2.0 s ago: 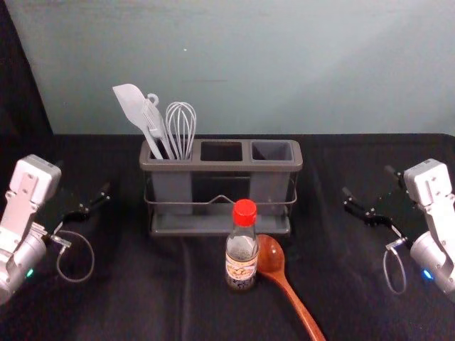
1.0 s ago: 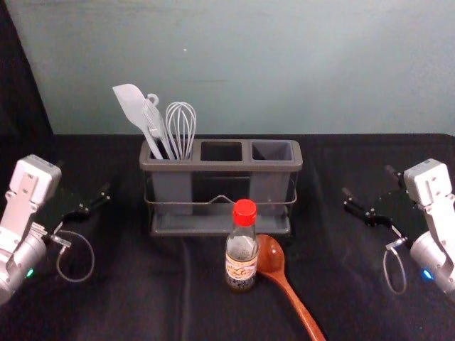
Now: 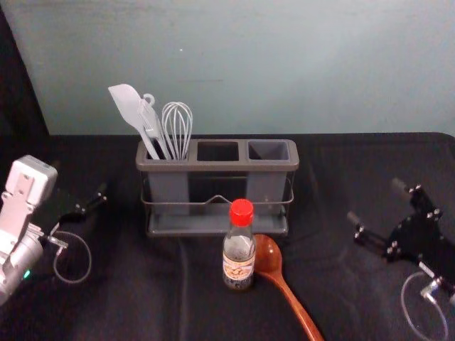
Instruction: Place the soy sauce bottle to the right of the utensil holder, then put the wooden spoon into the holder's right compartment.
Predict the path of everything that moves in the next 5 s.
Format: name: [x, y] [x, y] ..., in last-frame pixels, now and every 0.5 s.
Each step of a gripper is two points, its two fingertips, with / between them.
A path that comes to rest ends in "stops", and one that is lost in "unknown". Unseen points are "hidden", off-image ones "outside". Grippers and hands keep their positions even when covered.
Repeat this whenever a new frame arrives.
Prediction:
robot's right gripper: [354, 215]/[396, 183] [295, 260]/[322, 213] [256, 266]/[276, 220] [238, 249]/[256, 206] [227, 237]/[246, 195] [223, 232]/[243, 189] [223, 231]/[243, 189] [223, 231]/[243, 189] [225, 225]/[240, 194] [229, 218]/[237, 201] [229, 218]/[237, 201]

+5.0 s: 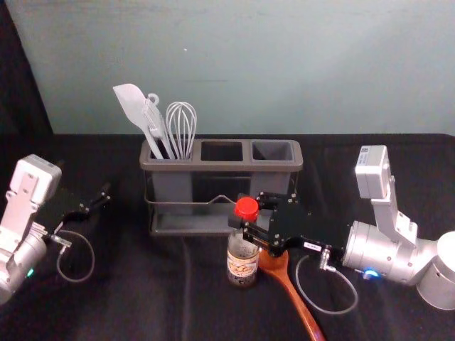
soy sauce bottle with red cap: [244, 244] [244, 241] [256, 236] [295, 224] [334, 213] [357, 200] [345, 185] [334, 172] [325, 179] [321, 181] [321, 183]
robot's right gripper: [229, 218]/[237, 201] [228, 216]/[236, 199] [240, 215]/[248, 196] [285, 210]/[295, 192] [332, 198]/[343, 183] [355, 167]/[367, 154] [336, 144]/[348, 133] [328, 138]/[340, 128] [316, 148]/[327, 138] [312, 151]/[323, 141] [312, 153]/[322, 143]

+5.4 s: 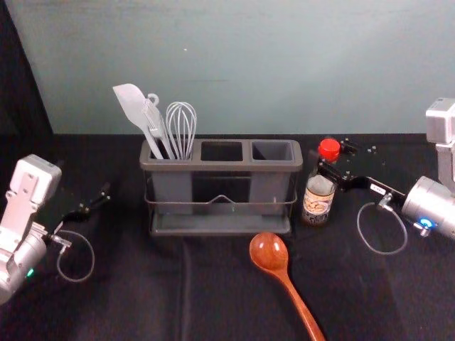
robot's right gripper: [311, 154]/[324, 142] [305, 160]/[330, 136] [306, 160]/[334, 134] [312, 146]/[344, 115] [317, 140]/[349, 107] [312, 163]/[343, 129] [276, 213]/[307, 178] [259, 249]/[292, 218] [260, 249]/[294, 223] [253, 253]/[287, 231] [252, 256]/[287, 237]

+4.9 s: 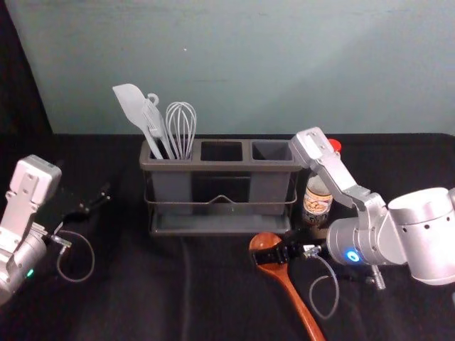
robot's right gripper: [252, 256]/[287, 236] [249, 257]/[284, 239] [247, 261]/[282, 241] [246, 267]/[280, 246] [248, 267]/[281, 244] [247, 267]/[280, 243] [245, 265]/[277, 240] [245, 265]/[277, 240] [244, 265]/[276, 240] stops

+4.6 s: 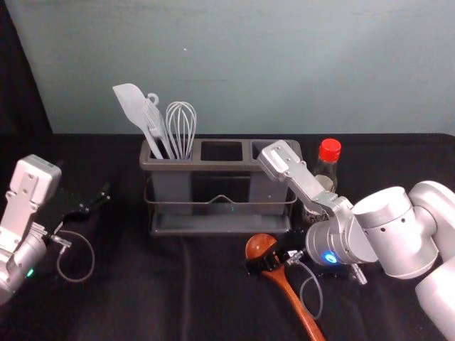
wooden spoon: [283, 283] [284, 282] [284, 282] [282, 277] [277, 262] [267, 232] [270, 175] [274, 119] [273, 92] [262, 82] [250, 72]
robot's right gripper: [244, 265]/[276, 240] [247, 263]/[273, 242] [247, 263]/[274, 242] [245, 254]/[272, 234] [239, 236]/[266, 214] [225, 209]/[252, 179] [225, 153]/[253, 114] [233, 93]/[267, 54] [238, 60]/[273, 24] [224, 46]/[256, 9] [212, 46]/[242, 11]

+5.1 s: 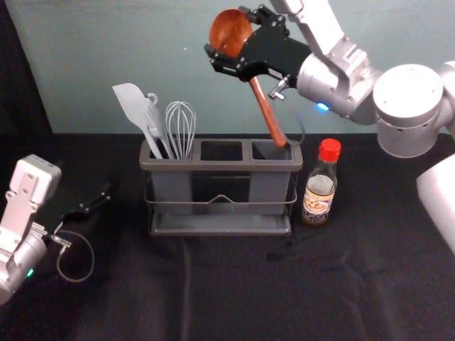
wooden spoon: [247, 70] [246, 85] [259, 95] [272, 97] [277, 101] [278, 107] [270, 113] [259, 119] [258, 124] [255, 125] [257, 128]
robot's right gripper: [207, 49]/[237, 14] [205, 62]/[234, 28] [221, 73]/[250, 39] [238, 73]/[269, 39] [246, 76]/[278, 42] [254, 81]/[288, 51] [241, 86]/[275, 57] [231, 91]/[263, 63] [231, 98]/[263, 70] [221, 97]/[253, 68] [233, 101]/[265, 73]

